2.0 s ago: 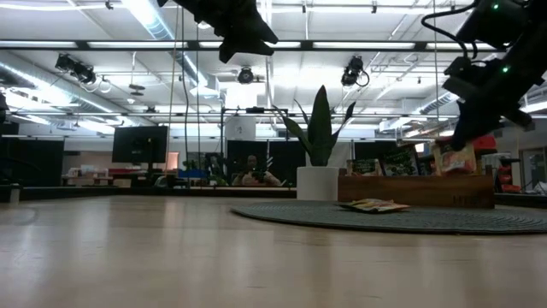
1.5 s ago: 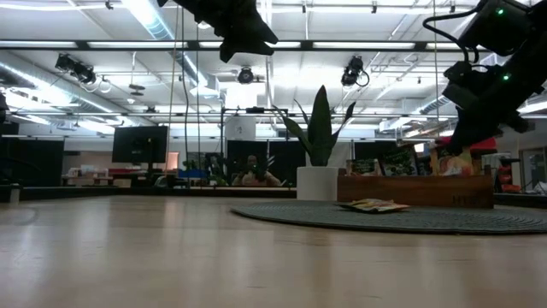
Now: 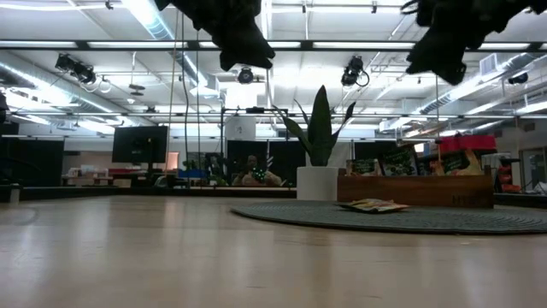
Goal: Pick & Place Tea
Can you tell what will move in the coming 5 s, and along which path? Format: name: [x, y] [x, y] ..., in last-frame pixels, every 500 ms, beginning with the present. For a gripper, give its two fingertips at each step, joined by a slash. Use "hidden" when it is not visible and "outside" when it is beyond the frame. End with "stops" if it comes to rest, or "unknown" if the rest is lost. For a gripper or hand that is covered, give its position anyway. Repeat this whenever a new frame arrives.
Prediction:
orange tea packet: [373, 206] [373, 206] [373, 206] [371, 206] [363, 189] [352, 156] [336, 80] [321, 25] [313, 11] [306, 9] [303, 7]
robot's left gripper: [271, 66]/[273, 55] [270, 70]/[273, 60] [271, 68]/[273, 57] [271, 68]/[273, 57] [271, 68]/[273, 57] [271, 68]/[274, 57] [292, 39]/[298, 22] [297, 23]/outside [296, 25]/outside [304, 16]/[305, 12] [303, 18]/[303, 18]
robot's right gripper: [407, 62]/[406, 73] [390, 151]/[385, 154] [391, 195]/[389, 197] [387, 210]/[386, 209] [390, 217]/[390, 217] [367, 160]/[367, 160] [348, 69]/[348, 69] [329, 24]/[329, 24] [323, 16]/[323, 16] [319, 15]/[319, 15] [316, 2]/[320, 5]

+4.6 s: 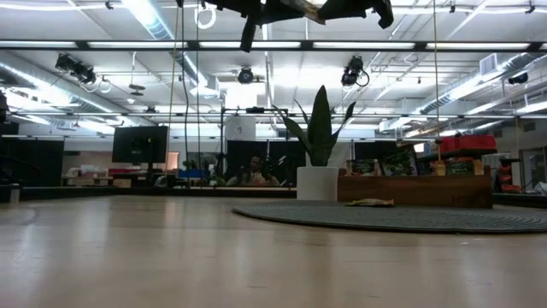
orange tea packet: [304, 9] [303, 7] [297, 25] [288, 39] [283, 42] [279, 42] [279, 46] [279, 51] [297, 53] [341, 53] [390, 65]
robot's left gripper: [304, 14]/[304, 13] [304, 17]/[304, 17] [290, 28]/[290, 28] [271, 51]/[271, 51] [268, 48]/[268, 47] [262, 53]/[262, 53] [262, 54]/[262, 54] [261, 56]/[261, 56] [263, 62]/[262, 57] [275, 58]/[276, 53] [300, 23]/[300, 17]
robot's right gripper: [319, 15]/[319, 15] outside/[325, 3] outside outside/[289, 10] [275, 16]/[274, 33] [274, 9]/[273, 28] [266, 28]/[266, 46] [266, 39]/[266, 40] [275, 43]/[275, 43] [336, 36]/[336, 36] [389, 53]/[389, 53]

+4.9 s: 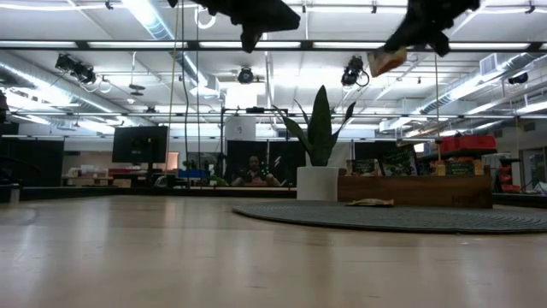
orange tea packet: [386, 60] [403, 85] [418, 103] [432, 121] [446, 139] [450, 147] [453, 155] [456, 164] hidden hidden hidden
robot's left gripper: [298, 27]/[298, 21] outside outside outside outside outside outside outside outside outside outside
robot's right gripper: [383, 49]/[383, 49] [401, 73]/[401, 73] [415, 95]/[415, 95] [441, 111]/[441, 111] [446, 126]/[446, 126] [449, 131]/[449, 131] [451, 140]/[451, 140] [452, 152]/[452, 152] [449, 151]/[454, 151] [418, 102]/[417, 106] [383, 141]/[384, 141]

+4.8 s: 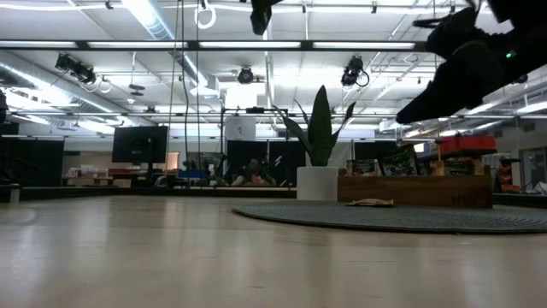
orange tea packet: [371, 203] [371, 203] [372, 203] [373, 202] [373, 201] [371, 192] [352, 173] [347, 107] [339, 54] [328, 22] [321, 5]
robot's left gripper: outside outside outside outside outside outside outside outside [288, 14]/[289, 8] [291, 3]/outside [309, 11]/outside
robot's right gripper: [398, 118]/[396, 121] [368, 173]/[370, 170] [363, 198]/[366, 194] [369, 204]/[372, 201] [376, 208]/[376, 206] [378, 208]/[378, 208] [356, 183]/[356, 183] [341, 128]/[341, 128] [341, 53]/[341, 53] [328, 26]/[328, 26] [320, 7]/[320, 7]

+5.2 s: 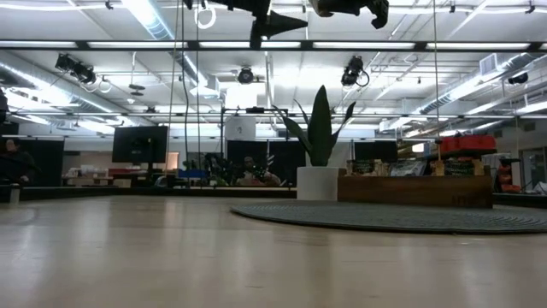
orange tea packet: [320, 3] [315, 6] [311, 12] [305, 24] [297, 34] [280, 43] [274, 42] [274, 40] [275, 41] [311, 53] [368, 87]
robot's left gripper: [309, 23]/outside [308, 26]/outside [306, 35]/[316, 13] [310, 26]/[310, 25] [297, 44]/[297, 44] [266, 55]/[266, 55] [255, 57]/[255, 57] [255, 56]/[255, 55] [254, 55]/[254, 55] [246, 67]/[245, 56] [244, 68]/[244, 57]
robot's right gripper: [318, 5]/[318, 5] [313, 11]/[313, 11] [313, 8]/[313, 8] [313, 9]/[313, 9] outside/[322, 6] outside/[288, 12] [260, 10]/[260, 30] [256, 21]/[256, 38] [256, 33]/[256, 34] [285, 42]/[285, 42] [361, 70]/[361, 70]

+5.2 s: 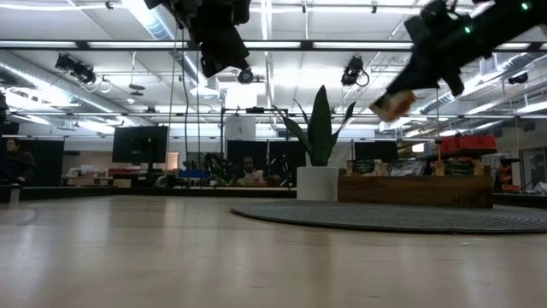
orange tea packet: [392, 104] [377, 31] hidden hidden hidden hidden [334, 5] [334, 11] [350, 27] [391, 56] [445, 127]
robot's left gripper: [246, 67]/[246, 56] [291, 15]/[291, 2] outside outside outside outside [326, 8]/[326, 7] [324, 14]/[324, 13] [323, 19]/[324, 12] [314, 44]/[314, 34] [314, 44]/[314, 34]
robot's right gripper: [385, 89]/[385, 89] [379, 21]/[379, 21] outside outside outside outside outside/[341, 3] [338, 5]/[338, 12] [337, 17]/[337, 17] [389, 43]/[389, 43] [443, 113]/[443, 113]

